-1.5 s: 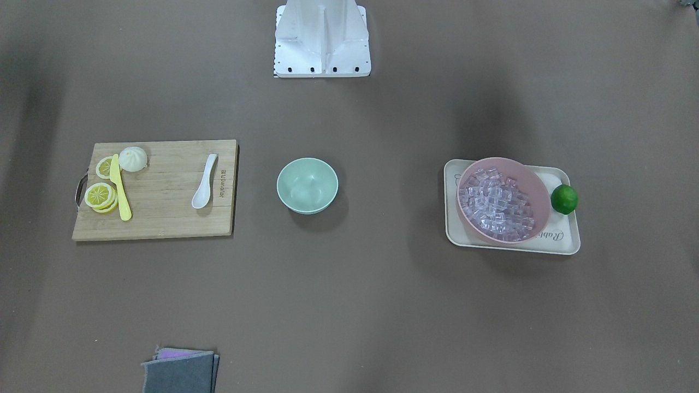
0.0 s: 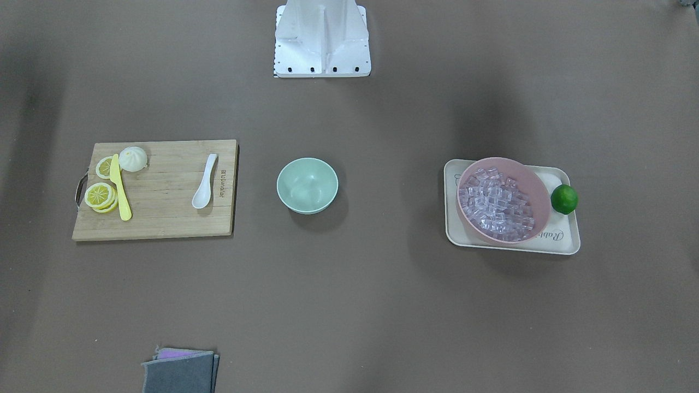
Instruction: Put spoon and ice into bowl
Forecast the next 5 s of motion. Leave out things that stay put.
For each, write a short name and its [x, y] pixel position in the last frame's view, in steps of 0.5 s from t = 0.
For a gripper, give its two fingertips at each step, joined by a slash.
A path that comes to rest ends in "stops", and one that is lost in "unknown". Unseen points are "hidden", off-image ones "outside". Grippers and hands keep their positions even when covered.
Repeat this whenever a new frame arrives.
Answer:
robot's left gripper: outside outside outside outside outside/[698, 153] [677, 186]/[626, 167] [575, 206]/[532, 196] [528, 228]/[489, 219] [515, 230]/[479, 222] [512, 231]/[480, 224] [502, 230]/[477, 224]

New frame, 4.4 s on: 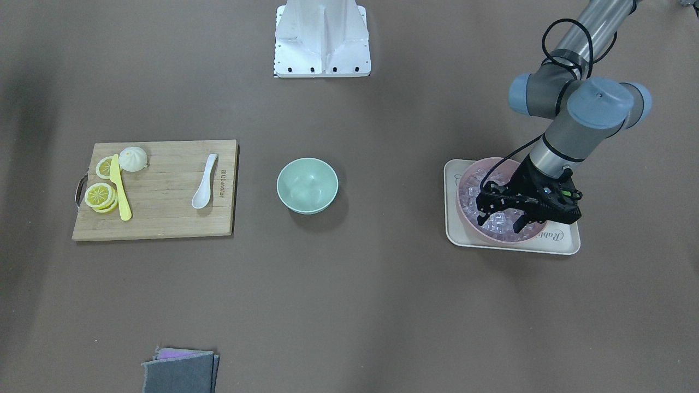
clear ice cube: [488, 223] [488, 223] [488, 223] [483, 220] [476, 217] [469, 214] [412, 201] [341, 186] [316, 184] [310, 185] [308, 187]
robot's left gripper: [513, 231]/[479, 223] [505, 230]/[479, 224] [498, 229]/[476, 224] [494, 225]/[475, 220] [507, 222]/[487, 216] [494, 220]/[473, 215] [415, 209]/[395, 204] [342, 186]/[322, 181] [318, 187]/[298, 183] [317, 190]/[297, 187] [327, 187]/[288, 178]
robot's right gripper: outside outside outside outside outside outside [23, 164]/outside [128, 170]/[84, 171] [184, 164]/[143, 165] [206, 159]/[165, 161] [216, 163]/[176, 165]

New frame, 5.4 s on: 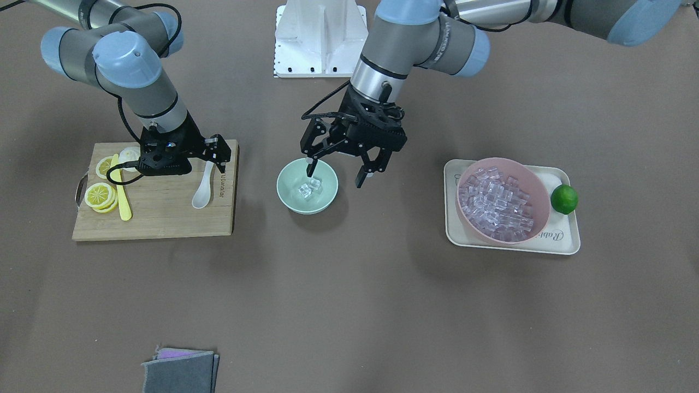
white spoon: [203, 183] [203, 183] [203, 183] [212, 181] [233, 177] [253, 173] [274, 173] [295, 175] [310, 179] stops
robot's left gripper: [354, 186]/[310, 176] [393, 195]/[346, 184] [404, 201]/[356, 191] [406, 202]/[357, 192] [420, 203]/[372, 193] [597, 234]/[544, 225] outside/[654, 234] outside/[664, 241] outside/[666, 244] outside/[667, 238] outside/[675, 225]
robot's right gripper: [222, 171]/[183, 172] [224, 175]/[189, 176] [222, 175]/[194, 176] [218, 176]/[202, 176] [218, 171]/[211, 171] [248, 161]/[240, 162] [291, 165]/[283, 165] [304, 163]/[297, 164] [317, 157]/[291, 161] [261, 170]/[214, 178] [112, 172]/[58, 189]

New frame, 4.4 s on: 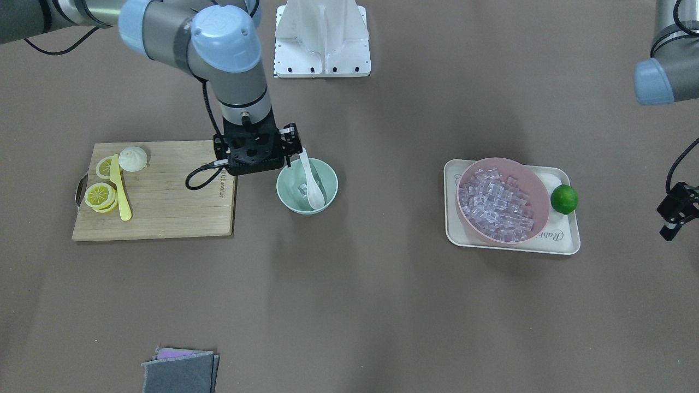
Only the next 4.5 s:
robot's left gripper: outside/[667, 239] outside/[671, 230] outside/[696, 201] outside outside outside outside stops
robot's right gripper: [286, 166]/[242, 173] [155, 173]/[104, 187] [11, 162]/outside outside outside outside stops

